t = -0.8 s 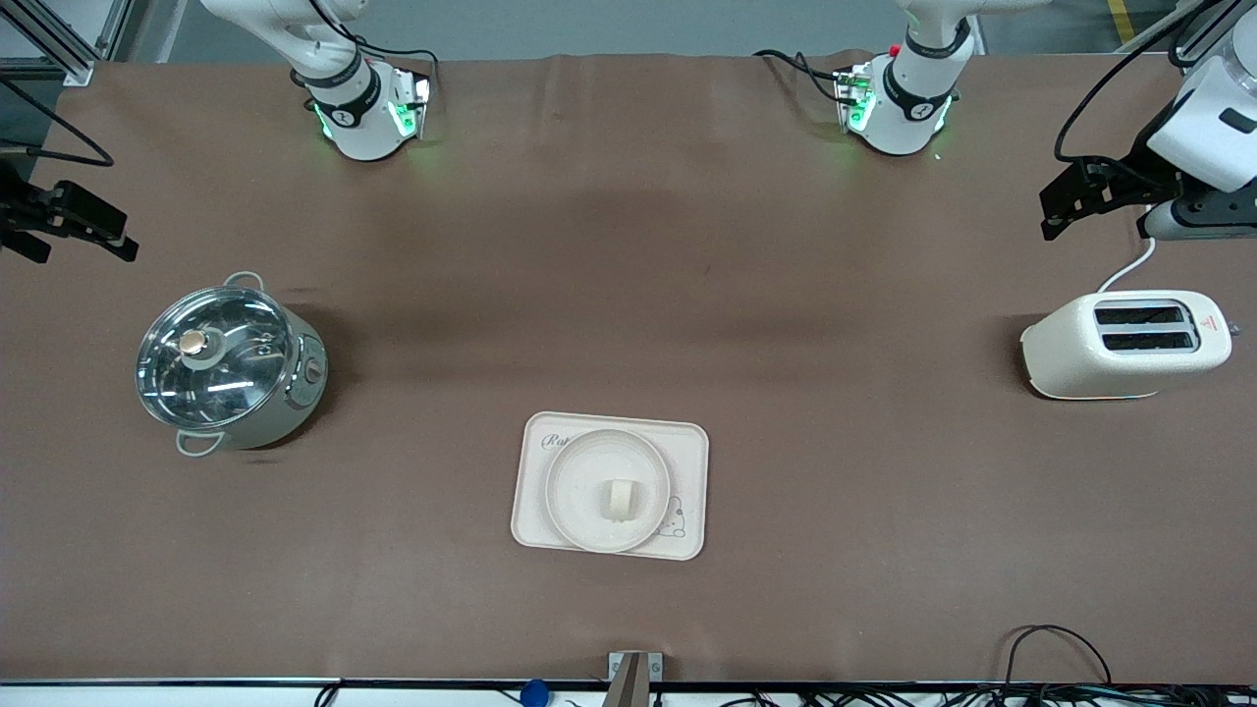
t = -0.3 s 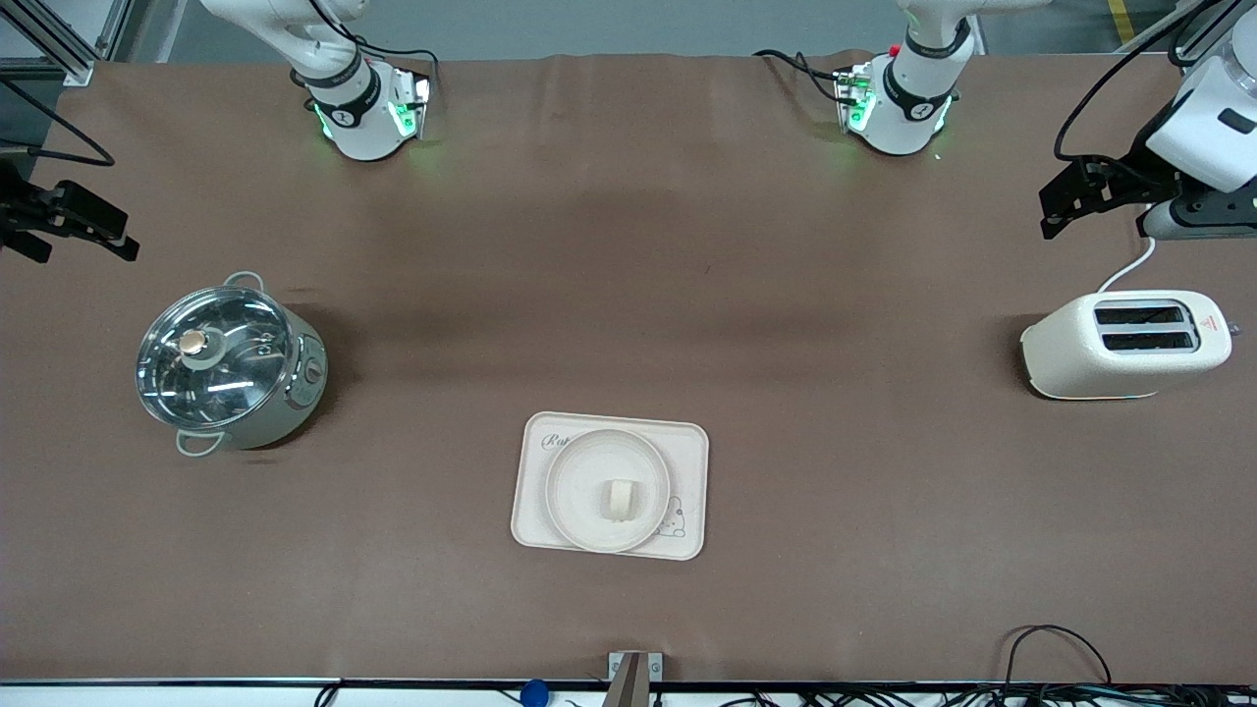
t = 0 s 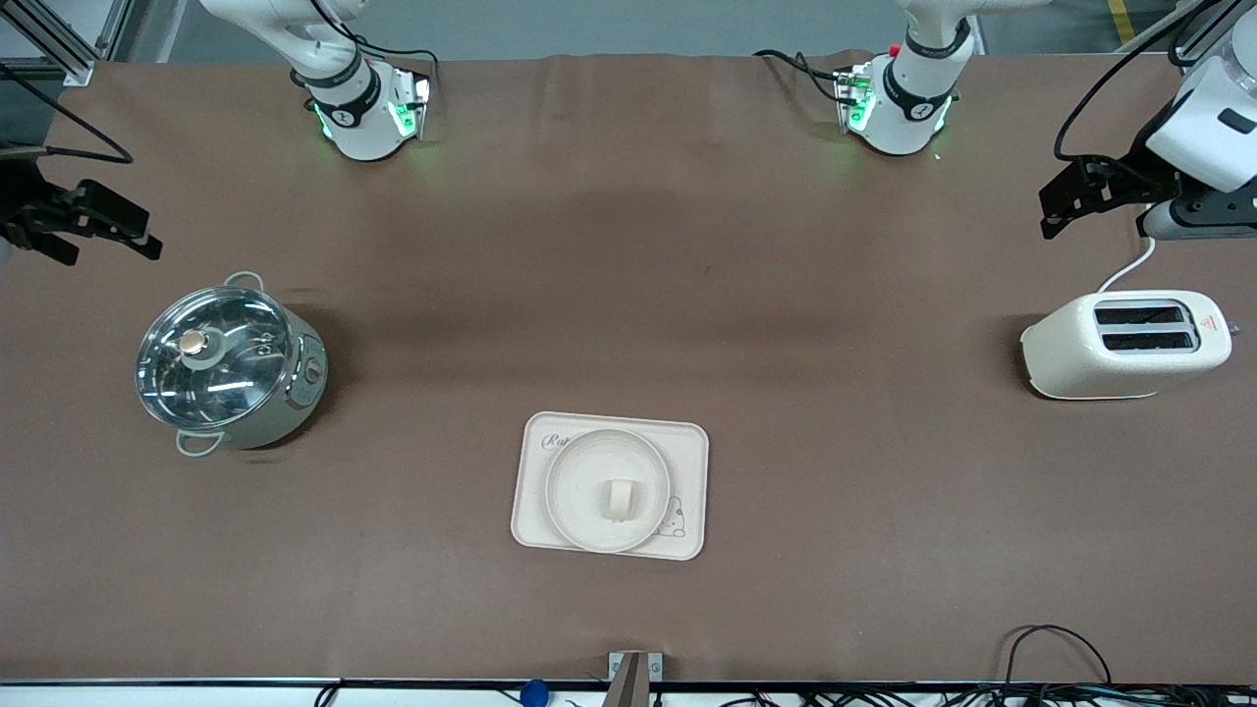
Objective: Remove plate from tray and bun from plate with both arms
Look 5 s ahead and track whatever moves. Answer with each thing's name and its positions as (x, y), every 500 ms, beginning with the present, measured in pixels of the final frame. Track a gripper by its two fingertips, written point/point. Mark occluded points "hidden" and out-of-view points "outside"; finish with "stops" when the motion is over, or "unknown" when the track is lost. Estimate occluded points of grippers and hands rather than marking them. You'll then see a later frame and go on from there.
round cream plate: (607, 489) (607, 489) (607, 489) (607, 489) (607, 489) (609, 491) (615, 496) (629, 460) (637, 390) (624, 348) (621, 347)
small pale bun: (621, 499) (621, 499) (621, 499) (621, 499) (621, 499) (623, 501) (628, 507) (641, 473) (648, 405) (634, 359) (634, 360)
robot's left gripper: (1048, 232)/(1136, 230) (1047, 234)/(1134, 232) (1044, 239)/(1130, 237) (1043, 241)/(1129, 239) (1042, 241)/(1128, 239) (1042, 242)/(1128, 240) (1040, 244)/(1125, 243) (1038, 247)/(1123, 245) (1015, 269)/(1096, 269) (914, 327)/(984, 323) (794, 354)/(853, 337)
robot's right gripper: (80, 258)/(157, 253) (204, 338)/(267, 332) (403, 444)/(457, 452) (486, 484)/(536, 493) (534, 477)/(570, 480) (548, 492)/(554, 492) (552, 503)/(554, 503) (562, 471)/(566, 471) (577, 379)/(580, 379) (565, 350)/(568, 349) (564, 350)/(569, 350)

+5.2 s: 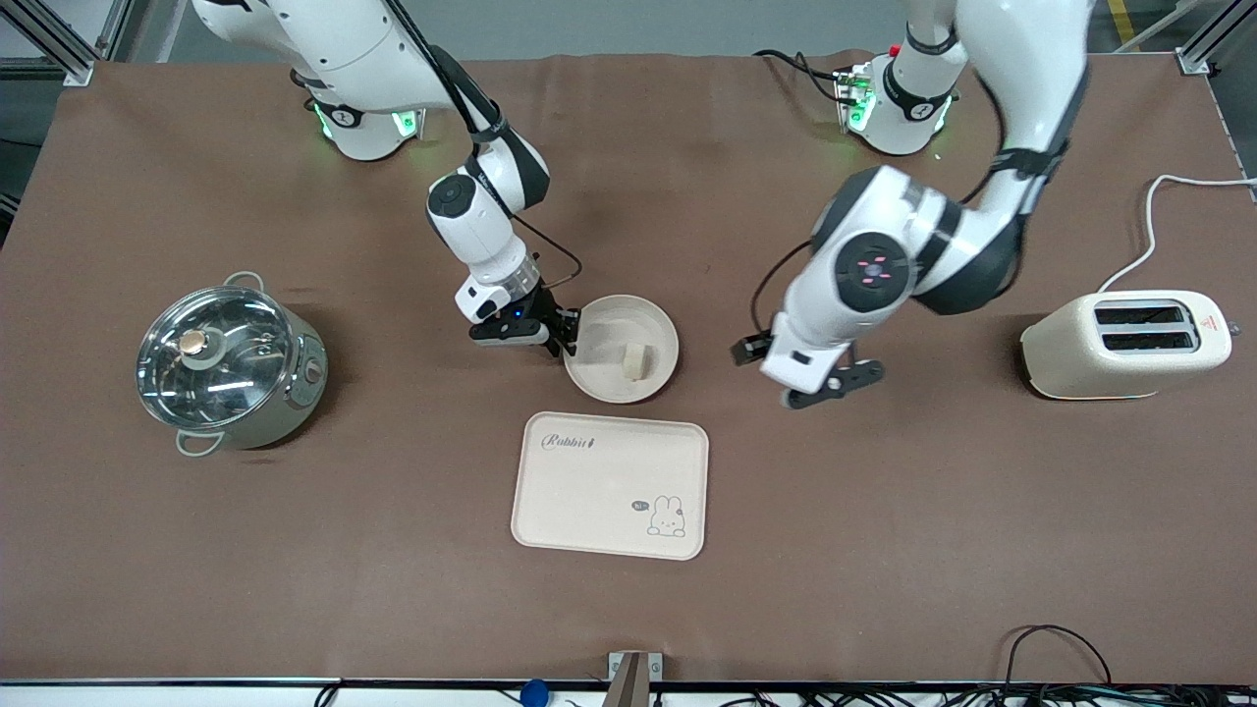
small pale bun: (634, 361) hidden hidden hidden hidden hidden (703, 403) (837, 421) (891, 435) stops
robot's left gripper: (752, 356)/(808, 337) (660, 351)/(712, 335) (620, 363)/(663, 351) (608, 369)/(647, 359) (616, 369)/(644, 362) (621, 370)/(635, 367) (701, 405)/(717, 398) (837, 439)/(852, 429) (887, 454)/(904, 441) (891, 473)/(933, 442) (1001, 439)/(1064, 414)
robot's right gripper: (558, 353)/(572, 352) (513, 342)/(559, 343) (365, 336)/(418, 344) (158, 369)/(227, 371) (66, 342)/(147, 343) (31, 304)/(117, 304) (12, 245)/(99, 246) (17, 238)/(102, 239) stops

